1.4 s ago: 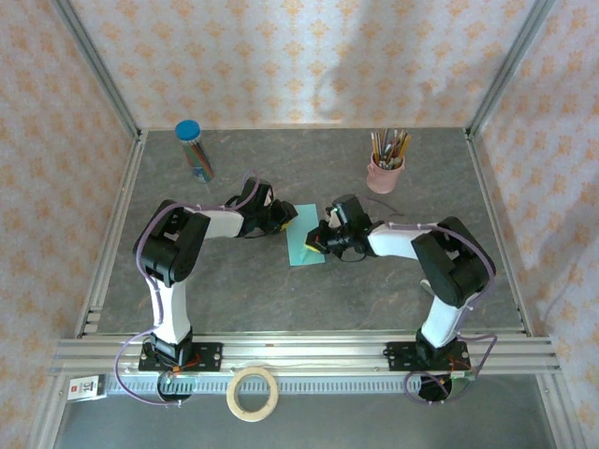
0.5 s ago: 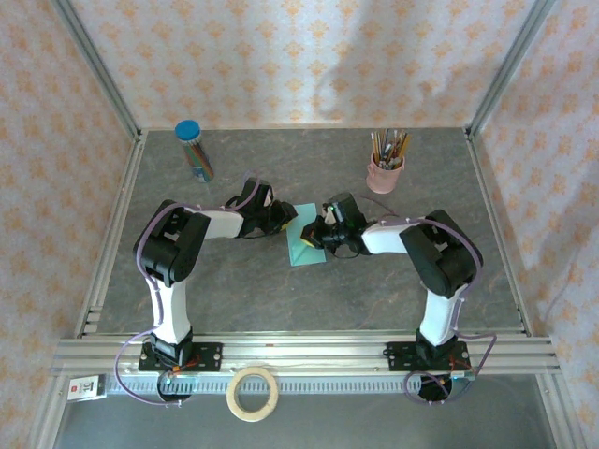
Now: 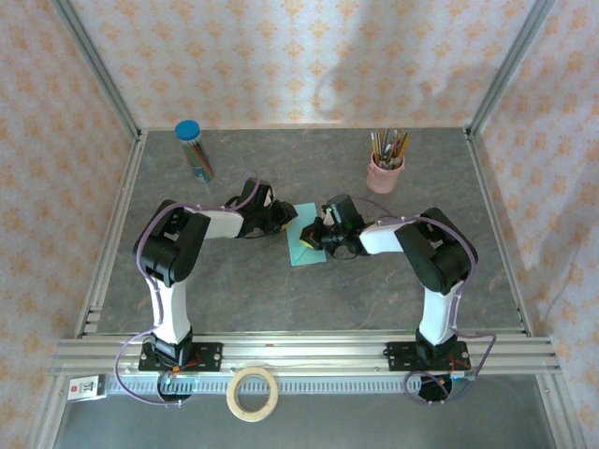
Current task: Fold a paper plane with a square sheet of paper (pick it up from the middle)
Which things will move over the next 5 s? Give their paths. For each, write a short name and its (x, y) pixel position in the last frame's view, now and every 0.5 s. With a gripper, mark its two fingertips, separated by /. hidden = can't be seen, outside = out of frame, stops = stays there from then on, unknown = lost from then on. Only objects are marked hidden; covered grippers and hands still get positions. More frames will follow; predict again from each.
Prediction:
robot's left gripper: (291, 221)/(296, 216) (291, 221)/(296, 216) (291, 221)/(296, 216) (291, 221)/(296, 216) (291, 221)/(296, 216) (291, 221)/(296, 217) (291, 221)/(296, 217) (287, 219)/(292, 214) (283, 222)/(286, 219) (291, 230)/(291, 230) (294, 234)/(294, 234)

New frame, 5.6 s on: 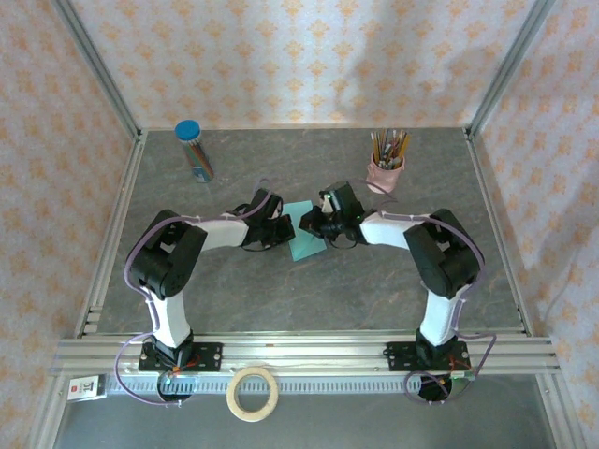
robot's left gripper: (292, 235)/(292, 235) (295, 234)/(295, 234) (296, 233)/(296, 233) (297, 234)/(297, 234) (297, 234)/(297, 234) (297, 233)/(297, 233) (298, 233)/(298, 233) (295, 231)/(295, 231) (301, 239)/(301, 239) stops
robot's right gripper: (300, 227)/(301, 227) (304, 230)/(304, 230) (306, 236)/(306, 236) (310, 235)/(310, 235) (333, 232)/(333, 232) (306, 230)/(306, 230) (310, 240)/(310, 240) stops

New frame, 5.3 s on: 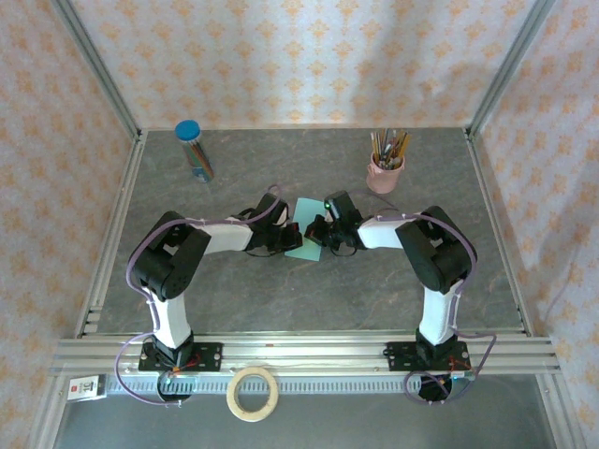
robot's left gripper: (300, 244)/(300, 244) (291, 249)/(291, 249) (278, 258)/(278, 258) (293, 255)/(293, 255) (297, 248)/(297, 247) (295, 250)/(295, 250) (296, 249)/(296, 249) (294, 232)/(302, 228) (295, 235)/(302, 232) (290, 240)/(297, 237) (290, 240)/(296, 236)
robot's right gripper: (308, 238)/(308, 238) (308, 238)/(308, 238) (307, 237)/(307, 237) (305, 239)/(305, 239) (305, 240)/(305, 240) (307, 238)/(307, 238) (330, 218)/(330, 218) (326, 221)/(333, 226) (319, 228)/(325, 233) (313, 232)/(319, 238) (312, 234)/(317, 239)

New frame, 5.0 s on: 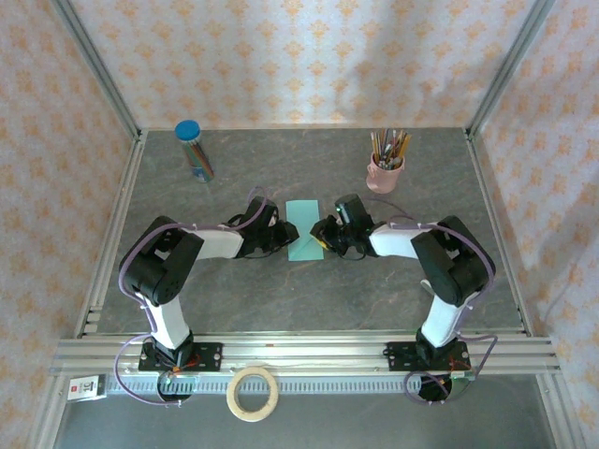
robot's right gripper: (312, 234)/(317, 239) (310, 236)/(314, 239) (309, 235)/(313, 238) (305, 232)/(309, 236) (312, 233)/(316, 237) (307, 232)/(311, 235) (315, 232)/(319, 235) (313, 228)/(317, 231) (313, 228)/(319, 232) (307, 229)/(312, 232) (304, 227)/(307, 229)

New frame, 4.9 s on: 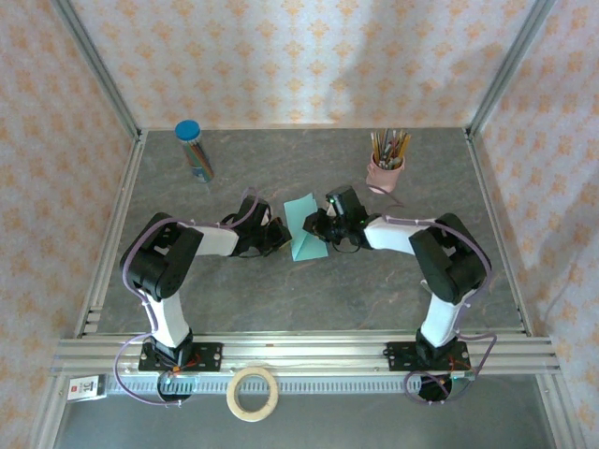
light blue folded paper: (304, 227) (305, 225) (306, 222) (293, 193) (281, 185) (282, 186) (282, 185) (270, 181) (265, 186) (267, 201) (270, 215)
robot's left gripper: (289, 239)/(289, 239) (289, 239)/(289, 239) (280, 240)/(284, 237) (264, 213)/(276, 199) (274, 202)/(279, 191) (274, 197)/(276, 191) (275, 196)/(276, 194) (272, 193)/(273, 192) (242, 184)/(243, 184) (251, 201)/(252, 201) (273, 222)/(279, 224)
robot's right gripper: (304, 228)/(308, 230) (301, 232)/(304, 233) (303, 234)/(303, 234) (293, 201)/(293, 201) (283, 197)/(283, 197) (284, 198)/(284, 198) (285, 197)/(286, 197) (300, 189)/(308, 193) (328, 187)/(343, 194) (345, 187)/(361, 196) (352, 190)/(369, 200)

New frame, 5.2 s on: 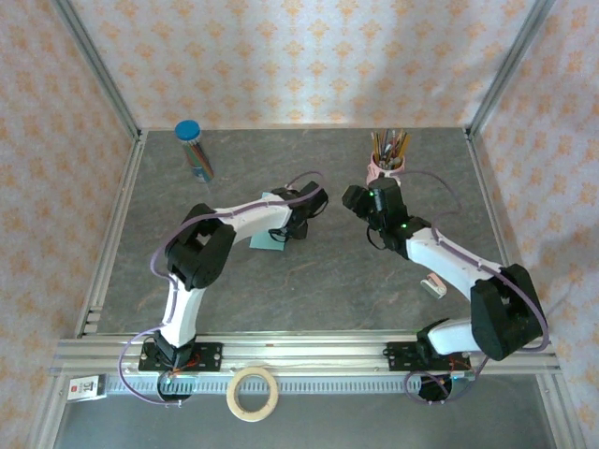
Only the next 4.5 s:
light blue folded paper: (271, 221) (271, 221) (271, 221) (277, 222) (284, 224) stops
robot's left gripper: (277, 226)/(292, 229) (247, 203)/(273, 194) (233, 196)/(260, 182) (229, 210)/(253, 194) (239, 231)/(260, 215) (252, 244)/(261, 235) (265, 246)/(271, 240) (270, 240)/(275, 235) (272, 231)/(275, 228) (273, 228)/(273, 228)
robot's right gripper: (349, 194)/(365, 202) (301, 215)/(309, 216) (270, 227)/(274, 227) (274, 229)/(280, 228) (283, 233)/(289, 235) (290, 232)/(295, 235) (290, 232)/(294, 234) (289, 232)/(294, 234) (288, 232)/(293, 234) (284, 215)/(298, 217)

